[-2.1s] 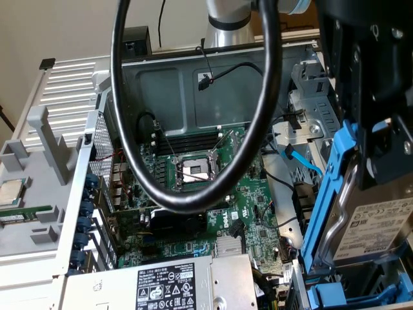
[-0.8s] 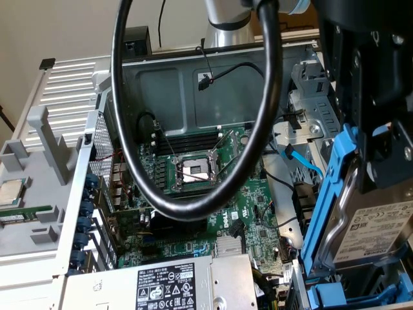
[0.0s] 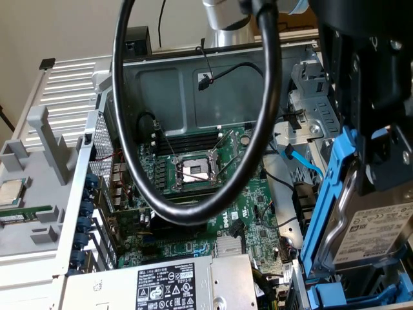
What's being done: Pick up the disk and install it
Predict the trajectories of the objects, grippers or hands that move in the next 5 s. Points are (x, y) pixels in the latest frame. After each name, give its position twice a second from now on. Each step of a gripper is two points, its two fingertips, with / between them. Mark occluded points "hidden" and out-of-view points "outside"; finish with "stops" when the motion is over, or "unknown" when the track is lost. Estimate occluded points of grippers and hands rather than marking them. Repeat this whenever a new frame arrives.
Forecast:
hard disk in blue caddy: (368, 201) (368, 201) (367, 202) (367, 203) (367, 203) (367, 203) (366, 204) (364, 205) stops
black two-finger gripper: (390, 187)/(382, 175) (389, 189)/(381, 177) (389, 192)/(381, 179) (388, 193)/(380, 181) (388, 194)/(380, 181) (387, 194)/(380, 181) (385, 194)/(378, 182) (383, 196)/(375, 183) (381, 197)/(374, 184) (380, 198)/(372, 186) (378, 200)/(371, 188)

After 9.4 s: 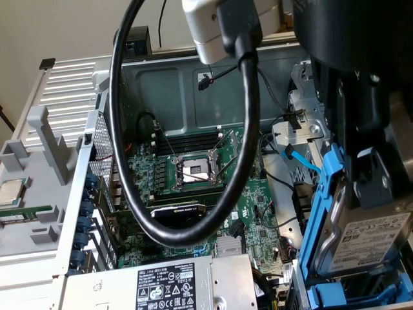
black two-finger gripper: (375, 205)/(367, 193) (375, 202)/(367, 190) (375, 200)/(367, 187) (375, 198)/(368, 186) (376, 197)/(368, 185) stops

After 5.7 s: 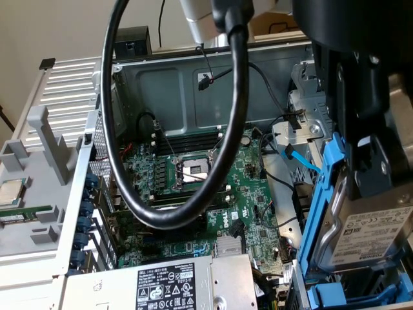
hard disk in blue caddy: (361, 203) (361, 204) (362, 204) (362, 205) (361, 206) (361, 207) (360, 207) (359, 208) (359, 209) stops
black two-finger gripper: (375, 194)/(367, 182) (375, 195)/(368, 183) (376, 196)/(368, 184) (376, 197)/(368, 185) (376, 199)/(368, 186) (375, 200)/(367, 188) (374, 201)/(366, 189) (373, 203)/(365, 190) (372, 204)/(364, 192) (371, 206)/(363, 194) (370, 208)/(363, 195)

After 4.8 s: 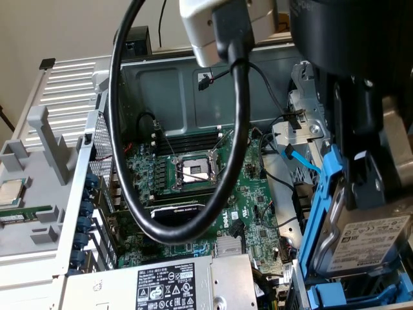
hard disk in blue caddy: (357, 211) (357, 211) (357, 212) (352, 236) (344, 270) stops
black two-finger gripper: (370, 207)/(363, 194) (370, 208)/(363, 196) (370, 209)/(363, 196) (371, 211)/(358, 183) (372, 214)/(352, 170) (372, 214)/(352, 170) (372, 214)/(352, 170) (372, 214)/(352, 170) (385, 210)/(362, 167) (401, 204)/(375, 163) (409, 203)/(383, 161)

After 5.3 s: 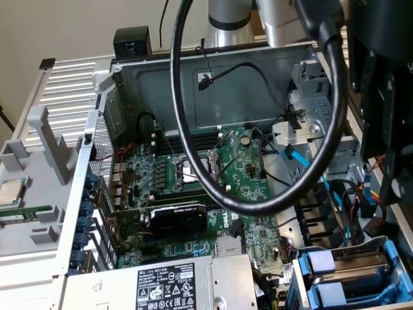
black two-finger gripper: (412, 202)/(386, 161) (412, 202)/(388, 160) (412, 201)/(390, 160) (412, 199)/(393, 158) (412, 198)/(396, 156) (412, 196)/(398, 155) (412, 194)/(399, 152) outside outside outside outside

